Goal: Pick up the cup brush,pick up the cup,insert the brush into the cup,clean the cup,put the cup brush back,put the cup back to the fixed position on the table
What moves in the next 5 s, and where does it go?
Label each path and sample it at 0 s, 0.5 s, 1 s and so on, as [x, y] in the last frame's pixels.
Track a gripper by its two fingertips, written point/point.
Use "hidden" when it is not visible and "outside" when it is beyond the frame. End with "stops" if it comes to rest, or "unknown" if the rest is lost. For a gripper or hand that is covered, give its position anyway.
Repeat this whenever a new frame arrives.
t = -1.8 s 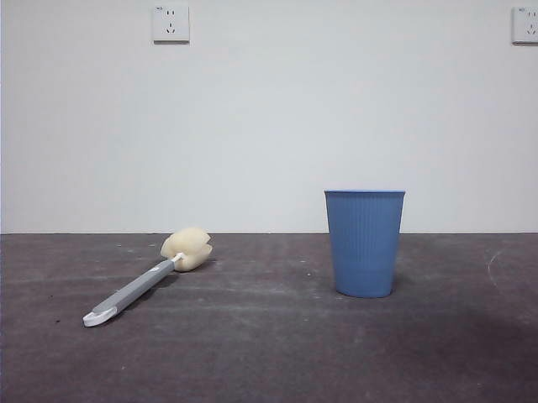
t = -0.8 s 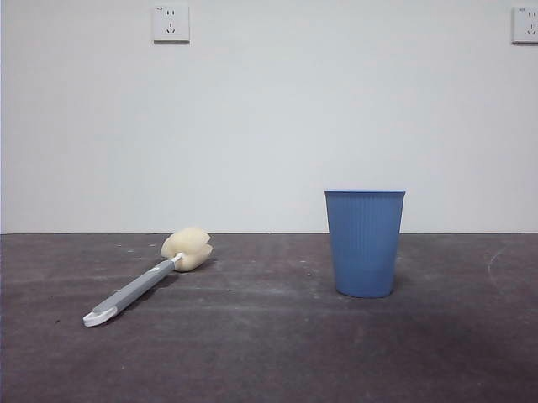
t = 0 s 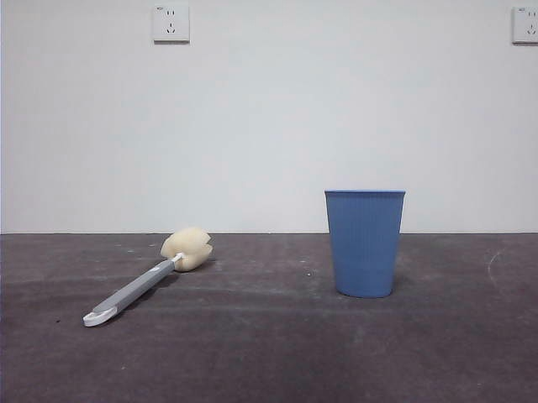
cup brush with grey handle and sponge head: [152, 276] [152, 276] [152, 276] [152, 276] [152, 276] [152, 276] [153, 276] [156, 260] [166, 183] [145, 84] [142, 63]
left gripper: outside outside outside [32, 123]/[92, 109] [69, 259]/[155, 261] [74, 290]/[150, 295] [83, 301]/[130, 307] [92, 291]/[118, 299] [100, 209]/[127, 216] [69, 114]/[93, 111] [59, 94]/[82, 89]
right gripper: outside outside outside outside outside outside outside outside [477, 8]/[536, 38] [431, 134]/[498, 171] [373, 238]/[441, 262]

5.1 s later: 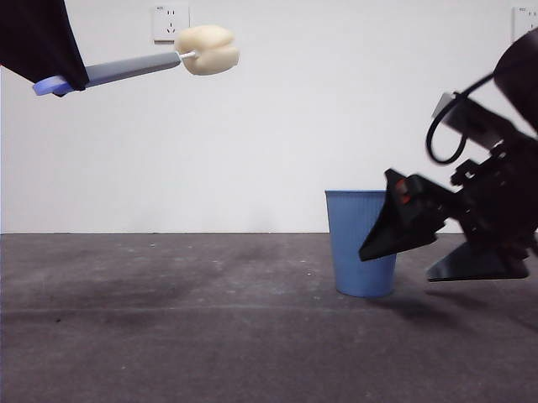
cup brush with grey handle and sponge head: [144, 63] [144, 64] [144, 64] [135, 89] [141, 110] [181, 175] [189, 179] [173, 201] [155, 200] [193, 214] [184, 223]
blue ribbed plastic cup: [365, 242] [365, 242] [368, 238] [379, 234] [429, 159] [450, 159] [402, 192] [368, 197] [354, 200] [356, 200] [351, 201]
left gripper: [59, 94]/[82, 88] [59, 94]/[82, 88] [59, 94]/[82, 88] [19, 115]/[40, 113] outside [0, 186]/[4, 191] [0, 193]/[9, 197] [0, 217]/[3, 224] outside [77, 254]/[89, 261] [19, 251]/[22, 259]
right gripper: [361, 256]/[429, 275] [342, 257]/[400, 269] [334, 252]/[387, 261] [348, 253]/[403, 257] [425, 196]/[454, 172] [474, 205]/[465, 179] [435, 238]/[405, 208] [403, 245]/[372, 214] [389, 248]/[357, 216] [392, 248]/[360, 216] [387, 251]/[356, 218]

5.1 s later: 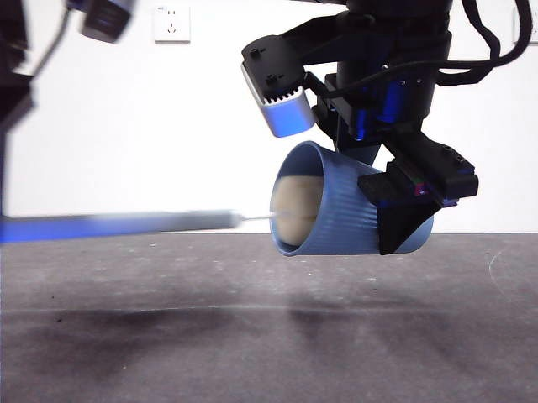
cup brush with grey handle and sponge head: [171, 222] [97, 136] [129, 76] [172, 198] [168, 271] [171, 274] stops
blue ribbed plastic cup: [349, 201] [355, 198] [306, 46] hidden hidden hidden [372, 90] [350, 206] [359, 238] [361, 243] [361, 242]
left gripper: [0, 250]/[0, 259] outside [45, 106]/[69, 106] [114, 231]/[141, 233] [108, 308]/[150, 304] [91, 300]/[174, 283] [54, 184]/[147, 143] [1, 48]/[57, 5] [0, 52]/[51, 10] stops
right gripper: [384, 252]/[354, 218] [379, 250]/[368, 219] [274, 69]/[345, 74] outside outside outside [334, 120]/[402, 116] [320, 229]/[371, 219] [329, 256]/[380, 253] [330, 261]/[382, 257] [346, 285]/[408, 279]

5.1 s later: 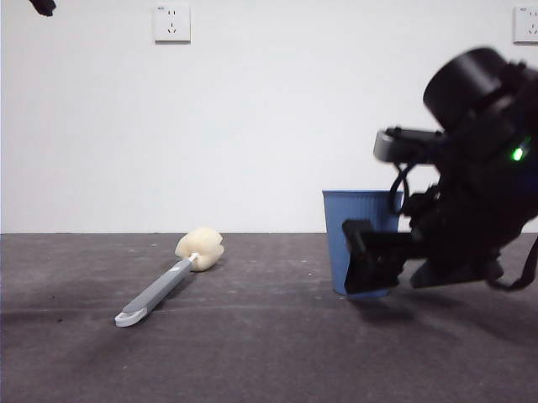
left gripper: [0, 56]/[49, 14] [0, 48]/[43, 6] outside [0, 59]/[4, 17] [0, 63]/[4, 21] [0, 66]/[3, 24] outside outside outside outside outside
right gripper: [349, 290]/[414, 283] [492, 98]/[515, 117] outside outside outside outside outside outside outside outside outside

